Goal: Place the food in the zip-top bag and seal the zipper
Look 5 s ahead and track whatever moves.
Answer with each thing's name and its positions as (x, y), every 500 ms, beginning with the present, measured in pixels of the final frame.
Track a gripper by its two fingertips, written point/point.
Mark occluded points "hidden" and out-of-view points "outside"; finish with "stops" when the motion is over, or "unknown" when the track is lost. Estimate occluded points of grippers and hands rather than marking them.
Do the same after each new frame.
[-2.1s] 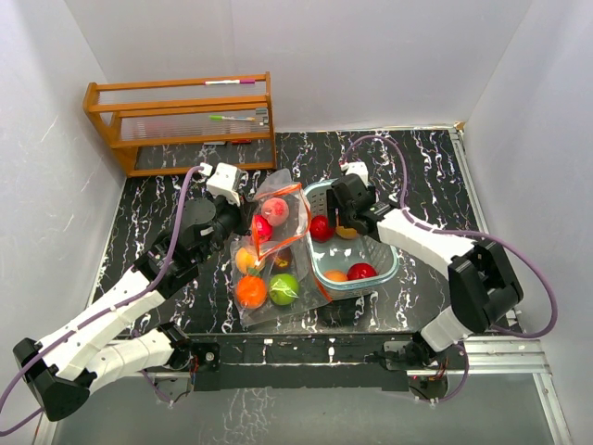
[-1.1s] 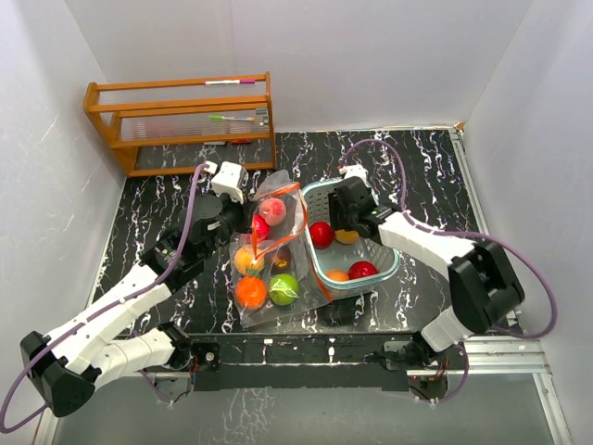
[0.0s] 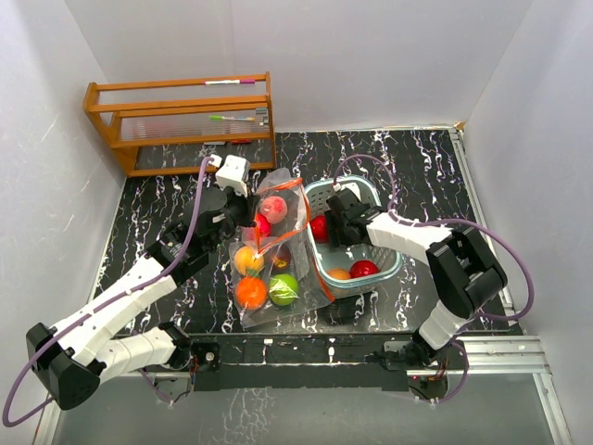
light blue plastic basket: (353, 238) (350, 231) (347, 225) (345, 225) (344, 224) (347, 225) (350, 226) (352, 228) (352, 230) (353, 231) (357, 228)
red apple: (322, 228) (323, 221) (323, 216) (322, 216) (321, 218) (327, 228) (332, 238) (335, 245) (333, 246) (335, 247) (342, 243)
yellow-pink peach: hidden hidden hidden hidden (349, 219) (354, 228) (358, 236) (360, 239) (359, 241) (360, 242) (367, 238)
small orange fruit: (338, 278) (341, 268) (343, 261) (342, 261) (342, 261) (340, 261) (340, 263) (341, 265) (339, 267) (340, 268) (349, 265)
red apple: (364, 273) (365, 263) (365, 257) (365, 256) (365, 256) (364, 256) (364, 258) (366, 260) (364, 262) (366, 263) (373, 259)
robot's right gripper: (339, 241)/(362, 236) (335, 219)/(366, 216) (339, 225)/(363, 223) (347, 209)/(364, 209) (325, 206)/(356, 201) (317, 200)/(347, 197) (328, 225)/(359, 220) (318, 220)/(347, 213) (317, 236)/(344, 225) (314, 243)/(337, 232) (326, 236)/(341, 229)

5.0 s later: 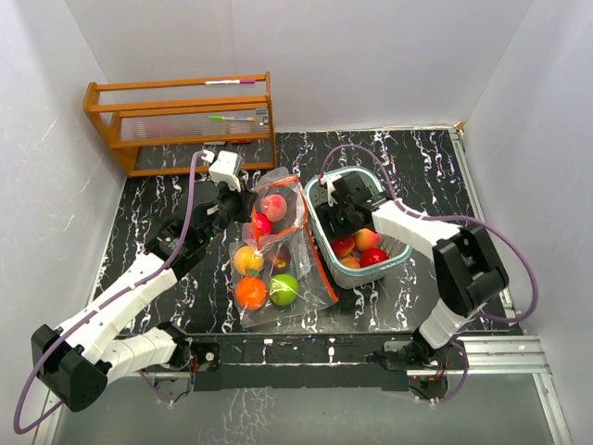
red apple: (342, 244) (348, 228) (330, 207) (309, 198) (291, 212) (279, 213) (279, 217) (279, 221) stops
robot's left gripper: (255, 192)/(256, 193) (256, 193)/(257, 193) (264, 198)/(266, 199) (268, 196)/(269, 196) (273, 196)/(274, 196) (271, 196)/(272, 196) (264, 194)/(266, 195) stops
robot's right gripper: (326, 237)/(341, 230) (333, 218)/(350, 212) (320, 181)/(336, 174) (286, 183)/(298, 177) (277, 198)/(293, 193) (278, 187)/(308, 179) (314, 203)/(348, 200) (334, 227)/(368, 228) (342, 234)/(375, 237) (352, 239)/(368, 239) (343, 210)/(363, 210)

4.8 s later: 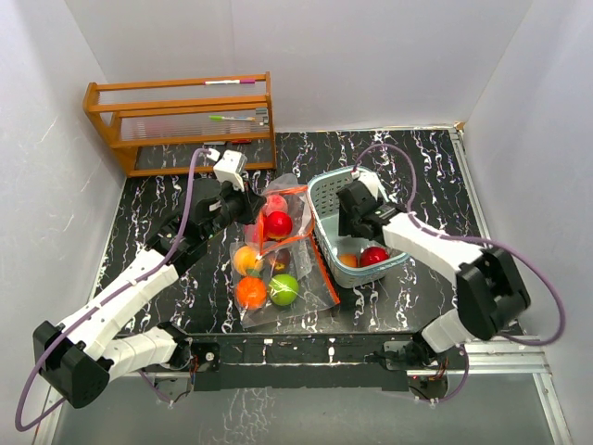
light blue plastic basket: (357, 228) (357, 228) (357, 228) (357, 228) (357, 228) (357, 228) (358, 227) (360, 224) (360, 225) (360, 231) (360, 240)
yellow-pink peach: hidden (331, 184) (306, 196) (285, 208) (281, 225) (284, 227) stops
red apple: (373, 259) (373, 259) (373, 259) (373, 259) (373, 259) (374, 258) (377, 257) (379, 256) (379, 255) (377, 262) (374, 274)
robot's left gripper: (264, 198)/(265, 198) (264, 197)/(265, 197) (264, 198)/(266, 198) (264, 197)/(265, 198) (263, 197)/(264, 197) (260, 186)/(262, 187) stops
robot's right gripper: (348, 228)/(367, 228) (322, 198)/(339, 192) (279, 226)/(292, 215) (278, 216)/(296, 209) (270, 204)/(298, 191) (319, 220)/(353, 214) (328, 234)/(362, 233) (319, 230)/(348, 225) (336, 225)/(369, 226) (339, 258)/(369, 256) (330, 274)/(357, 270)

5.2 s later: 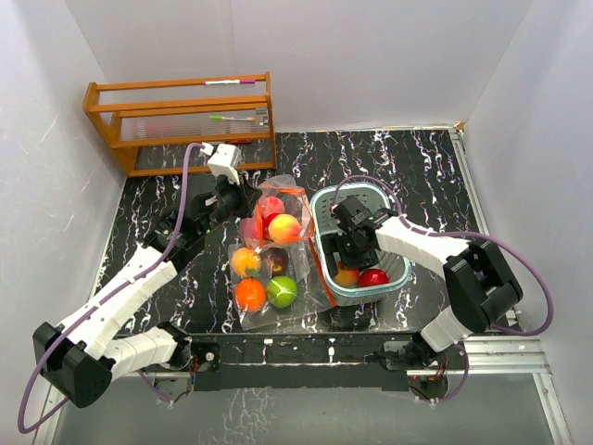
small orange fruit: (347, 274) (341, 243) (322, 227) (303, 211) (290, 198) (292, 199) (294, 199) (294, 198) (286, 194) (282, 196) (282, 199)
robot's left gripper: (260, 190)/(261, 190) (258, 189)/(260, 189) (259, 188)/(260, 189) (261, 190)/(262, 190) (265, 190)/(266, 191) (266, 188)/(267, 188) (267, 184)/(268, 184) (282, 183)/(283, 183) (271, 183)/(272, 183) (264, 186)/(266, 186) (264, 190)/(266, 190)
robot's right gripper: (330, 276)/(356, 270) (330, 229)/(351, 226) (307, 209)/(323, 199) (278, 210)/(297, 201) (272, 199)/(293, 192) (267, 183)/(300, 178) (273, 191)/(301, 186) (279, 194)/(303, 190) (294, 200)/(327, 194) (336, 257)/(372, 254) (348, 277)/(384, 275)

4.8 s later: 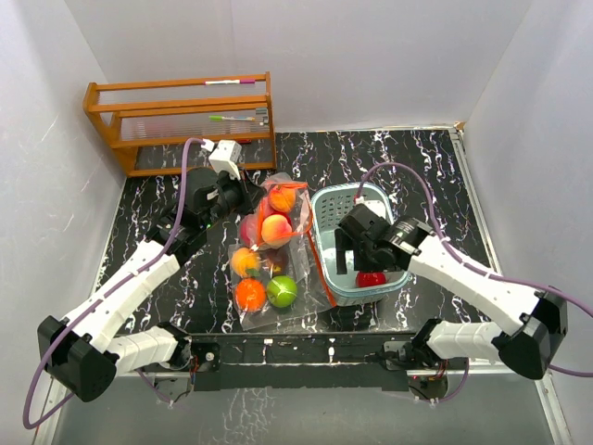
yellow-pink peach: (276, 230) (274, 232) (273, 232) (273, 232) (274, 231) (277, 229) (280, 226) (287, 223) (279, 227) stops
red apple: (371, 278) (371, 278) (363, 277) (361, 272) (348, 250) (321, 227) (294, 205) (288, 197) (276, 193) (275, 198) (276, 198)
robot's left gripper: (264, 189)/(266, 189) (264, 191)/(266, 191) (264, 190)/(265, 191) (263, 190)/(264, 191) (263, 190)/(264, 191) (267, 185)/(268, 185) (269, 181)/(271, 181) (274, 182)/(275, 182) (267, 180)/(268, 180) stops
robot's right gripper: (343, 270)/(380, 268) (351, 282)/(387, 280) (350, 281)/(378, 277) (349, 280)/(376, 276) (335, 239)/(364, 237) (303, 214)/(324, 206) (269, 209)/(291, 202) (274, 193)/(301, 189) (262, 202)/(292, 192) (291, 208)/(322, 201) (296, 219)/(325, 215)

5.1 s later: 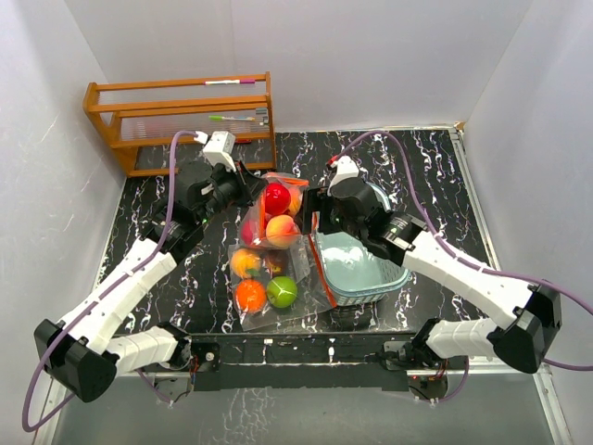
clear zip-top bag with orange zipper: (273, 211) (271, 216) (262, 220) (263, 218) (264, 216) (269, 213) (273, 209) (270, 205) stops
red apple: hidden (277, 229) (266, 231) hidden hidden hidden (283, 219) (280, 216) (275, 214) (277, 217) (279, 221)
yellow-pink peach: (282, 231) (273, 236) (261, 239) (266, 237) (271, 235) (275, 233) (280, 230) (273, 225) (265, 223) stops
small orange fruit: (289, 201) (284, 207) (275, 210) (279, 208) (282, 204) (281, 200) (280, 195) (279, 191) (273, 190) (276, 192) (280, 194)
red apple: (276, 198) (268, 204) (259, 209) (259, 207) (260, 206) (262, 207) (265, 207) (261, 205) stops
crimson round fruit: (253, 231) (251, 230) (238, 232) (240, 232) (242, 233) hidden hidden hidden hidden hidden hidden
robot's left gripper: (266, 181)/(267, 181) (259, 181)/(261, 181) (251, 193)/(253, 193) (249, 192)/(251, 192) (251, 185)/(252, 185) (251, 197)/(257, 198) (240, 219)/(266, 232) (250, 239)/(272, 250) (251, 240)/(280, 252) (241, 229)/(269, 239) (252, 229)/(254, 229)
robot's right gripper: (296, 217)/(323, 213) (300, 204)/(303, 204) (278, 200)/(298, 197) (280, 215)/(305, 210) (289, 223)/(291, 223) (283, 205)/(285, 205) (286, 207)/(288, 207) (282, 197)/(283, 197) stops

